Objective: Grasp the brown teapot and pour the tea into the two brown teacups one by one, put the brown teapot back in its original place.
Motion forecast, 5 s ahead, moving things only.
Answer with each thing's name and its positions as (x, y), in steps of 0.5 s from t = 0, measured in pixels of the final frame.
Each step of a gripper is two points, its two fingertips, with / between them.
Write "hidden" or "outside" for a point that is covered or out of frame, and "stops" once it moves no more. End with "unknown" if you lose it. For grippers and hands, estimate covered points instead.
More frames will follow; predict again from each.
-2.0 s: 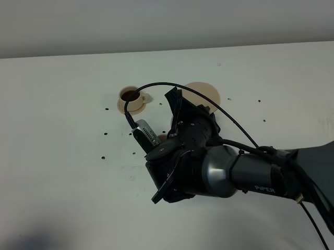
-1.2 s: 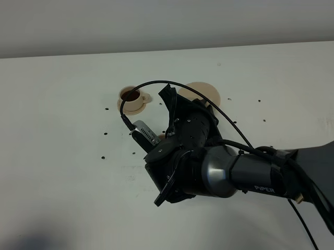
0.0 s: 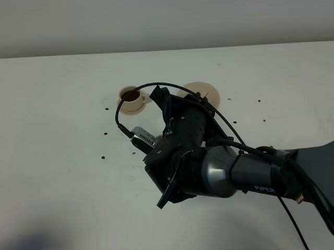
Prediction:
brown teapot: (185, 115) (182, 113) (179, 110) (176, 109) (173, 107) (171, 105) (174, 109) (180, 117) (174, 127) (166, 140) (194, 165)
black robot gripper: (198, 94)/(204, 98) (190, 92)/(197, 95) (186, 88)/(193, 91) (180, 86)/(188, 88) (175, 84)/(183, 85) (171, 82)/(180, 84) (177, 87)/(186, 89) (192, 96)/(199, 100) (190, 117)/(196, 118) (184, 145)/(189, 141) (210, 175)/(216, 172)

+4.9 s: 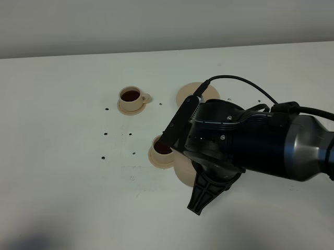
brown teapot: (194, 165) (193, 162) (199, 126) (206, 90) (203, 82) (198, 88) (196, 92) stops
black robot gripper: (211, 176)/(217, 172) (209, 173)/(215, 169) (213, 140)/(219, 137) (218, 107)/(224, 104) (213, 98)/(220, 96) (209, 104)/(215, 101) (205, 108)/(214, 104) (204, 108)/(216, 103) (207, 106)/(220, 100) (209, 106)/(222, 99) outside

